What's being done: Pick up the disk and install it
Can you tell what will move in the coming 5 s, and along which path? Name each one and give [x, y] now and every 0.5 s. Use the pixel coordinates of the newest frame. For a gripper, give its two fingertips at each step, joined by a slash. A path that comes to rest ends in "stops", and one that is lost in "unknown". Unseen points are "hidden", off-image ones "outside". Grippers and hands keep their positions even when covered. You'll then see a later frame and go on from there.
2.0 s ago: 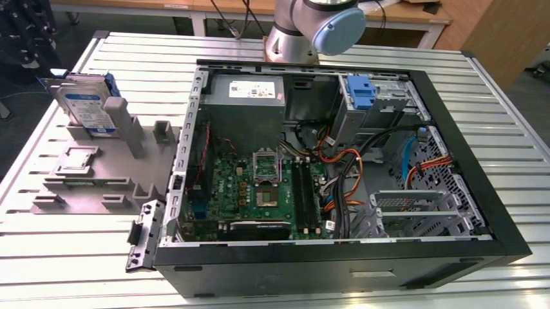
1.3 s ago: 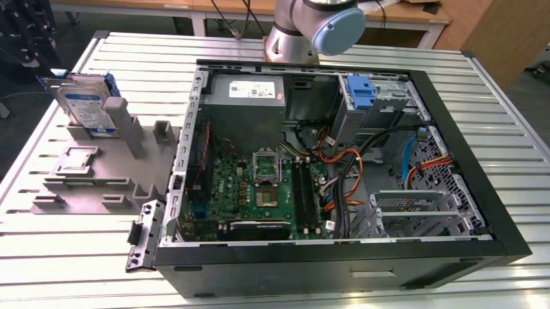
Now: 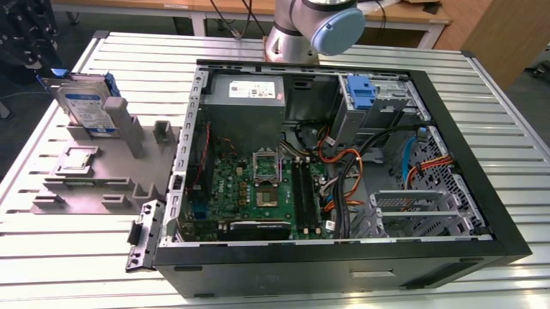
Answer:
gripper: [59, 69]/[50, 80] [58, 69]/[50, 80] [59, 67]/[49, 82] [59, 67]/[49, 82] [59, 68]/[50, 82] [60, 70]/[51, 84] [61, 73]/[53, 88] [62, 78]/[54, 92] stops

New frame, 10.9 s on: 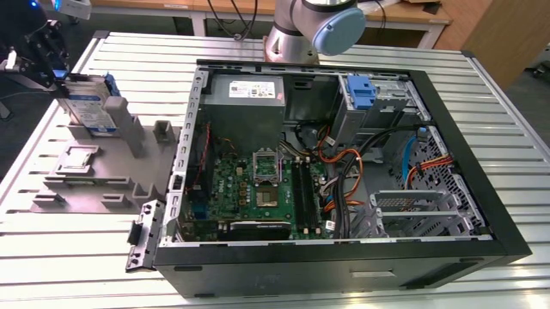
hard disk in blue caddy: [89, 104] [89, 104] [89, 103] [88, 101] [87, 100] [87, 98] [86, 97] [86, 97] stops
gripper: [70, 88]/[63, 100] [70, 89]/[64, 99] [69, 88]/[63, 99] [68, 86]/[62, 97] [67, 85]/[60, 95] [66, 83]/[59, 94] [65, 82]/[58, 93] [65, 82]/[58, 93] [64, 81]/[57, 92] stops

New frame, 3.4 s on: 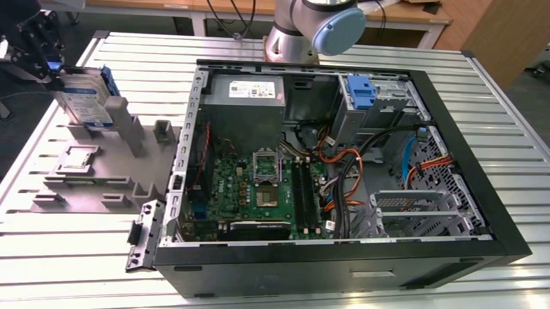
hard disk in blue caddy: [86, 97] [85, 96] [85, 94] [84, 93] [84, 93] [84, 92] [84, 91] [83, 90] [82, 89] stops
gripper: [65, 82]/[58, 93] [64, 81]/[58, 92] [63, 80]/[56, 90] [62, 78]/[55, 89] [62, 77]/[55, 88] [61, 77]/[54, 87] [61, 76]/[54, 87] [60, 75]/[53, 86] [60, 74]/[52, 84] stops

